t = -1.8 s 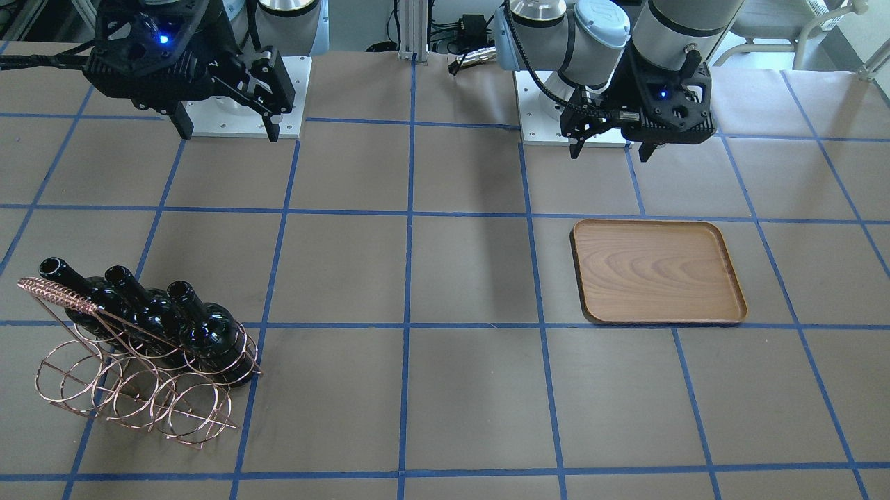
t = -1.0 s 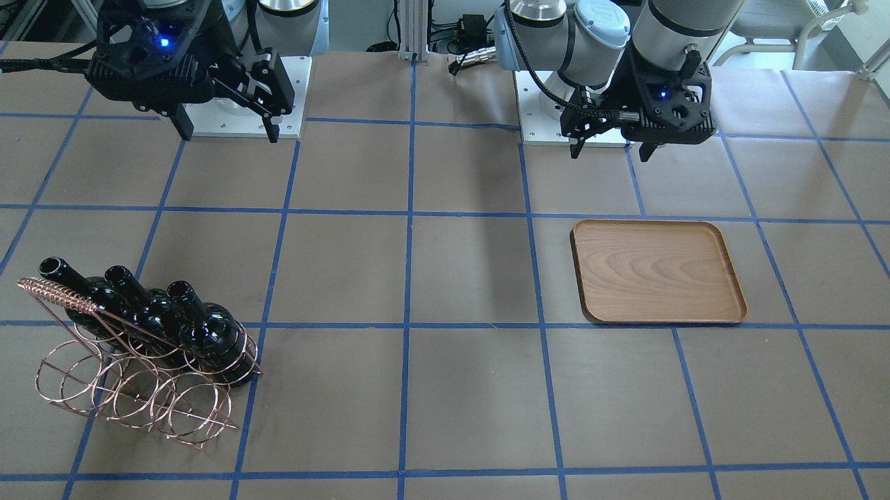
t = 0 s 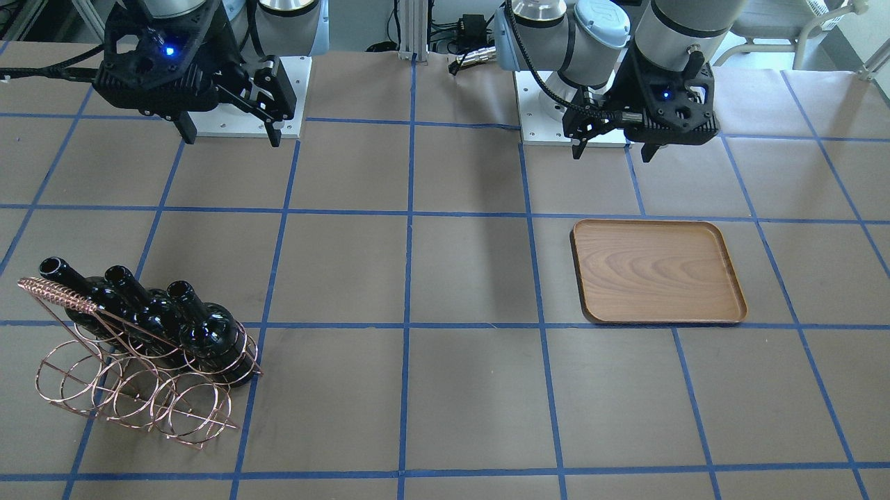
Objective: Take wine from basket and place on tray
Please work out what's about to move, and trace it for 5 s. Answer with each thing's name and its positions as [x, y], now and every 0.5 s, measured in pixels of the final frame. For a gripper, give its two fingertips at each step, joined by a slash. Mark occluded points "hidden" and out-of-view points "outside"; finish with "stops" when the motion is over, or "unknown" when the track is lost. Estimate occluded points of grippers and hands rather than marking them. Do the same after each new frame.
dark wine bottle: [156, 319] [156, 319] [156, 319] [156, 319] [156, 319] [156, 319] [156, 319] [156, 319] [156, 319] [156, 319] [148, 275]
robot's right gripper: [274, 144]/[197, 141] [273, 145]/[196, 142] [210, 181]/[138, 174] [155, 265]/[93, 257] [148, 293]/[101, 287] [141, 301]/[115, 297] [139, 302]/[117, 299] [138, 302]/[114, 300] [149, 300]/[107, 296] [152, 296]/[118, 292] [143, 295]/[120, 293]

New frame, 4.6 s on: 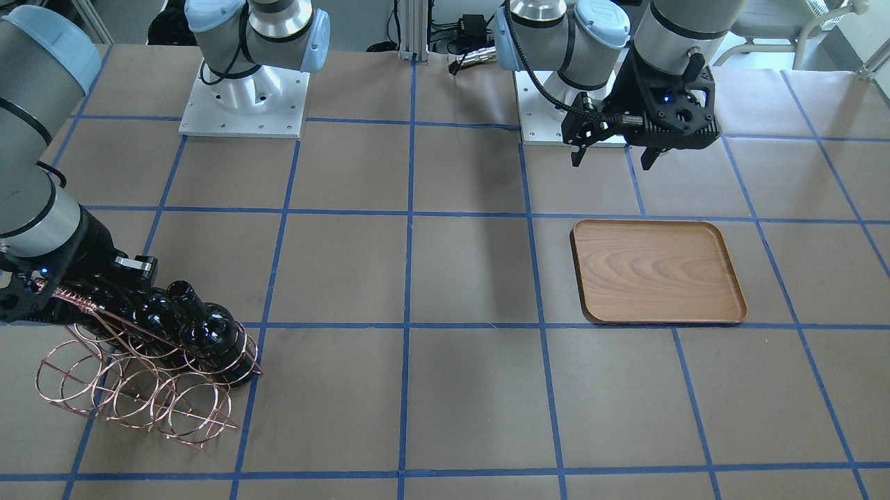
dark wine bottle: [156, 319] [146, 267] [137, 214] [210, 183] [353, 179] [398, 202] [444, 225] [463, 234] stops
robot's left gripper: [641, 166]/[577, 164] [641, 167]/[577, 164] [641, 167]/[577, 164] [643, 166]/[579, 164] [646, 166]/[582, 164] [656, 168]/[590, 166] [662, 170]/[597, 167] [661, 170]/[596, 167] [661, 169]/[595, 167] [657, 169]/[592, 166] [625, 164]/[559, 158]
robot's right gripper: [150, 296]/[121, 293] [139, 293]/[116, 291] [100, 200]/[71, 198] [189, 115]/[161, 110] [369, 140]/[346, 134] [449, 180]/[429, 175] [465, 200]/[446, 195] [477, 202]/[457, 197] [489, 201]/[451, 191] [420, 201]/[371, 192] [248, 165]/[189, 162]

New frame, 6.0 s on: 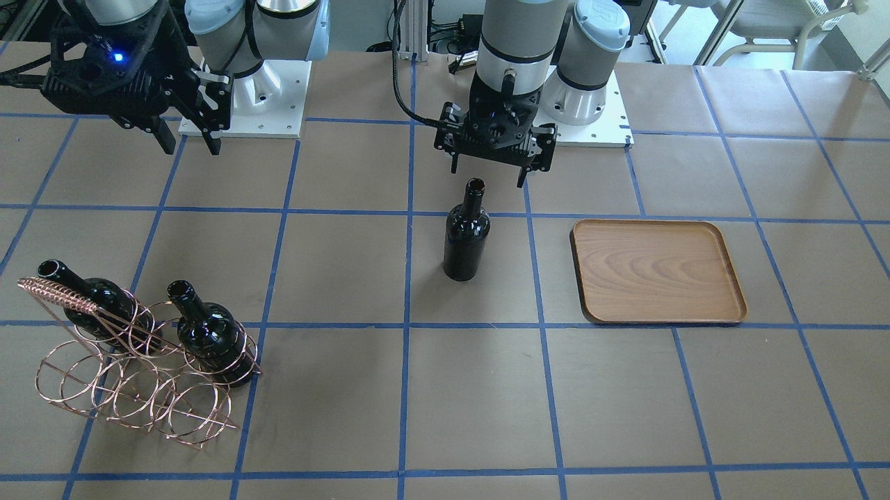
dark wine bottle: [466, 237] [466, 237] [466, 237] [466, 237] [466, 237] [482, 240] [539, 248] [596, 256] [633, 255] [663, 251] [685, 249]
robot's left gripper: [518, 183]/[458, 171] [502, 206]/[445, 193] [500, 209]/[446, 196] [495, 210]/[451, 200] [483, 211]/[461, 205] [483, 211]/[464, 207] [504, 214]/[484, 210] [610, 222]/[587, 219] [693, 227]/[670, 224] [726, 224]/[705, 220] [728, 224]/[708, 220]

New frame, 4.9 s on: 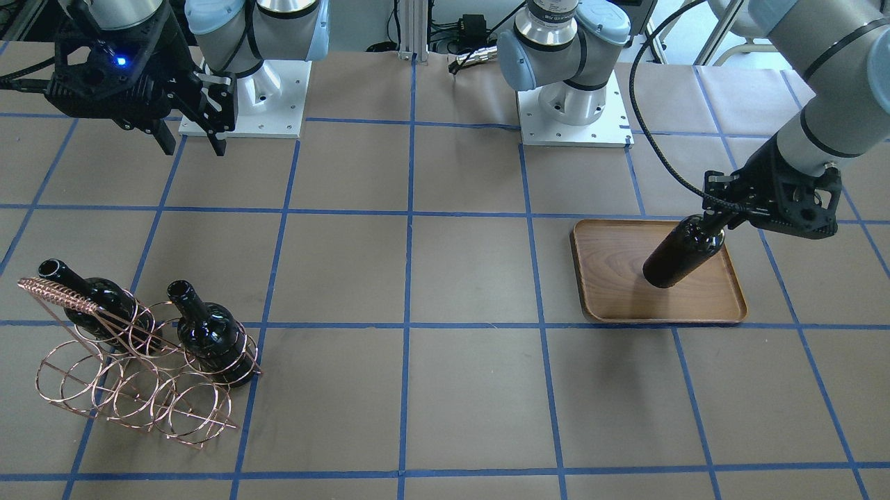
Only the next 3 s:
robot's left gripper: [727, 223]/[707, 220] [727, 226]/[707, 222] [727, 227]/[706, 223] [754, 219]/[698, 212] [759, 188]/[694, 188] [684, 158]/[613, 158] [632, 149]/[563, 146]

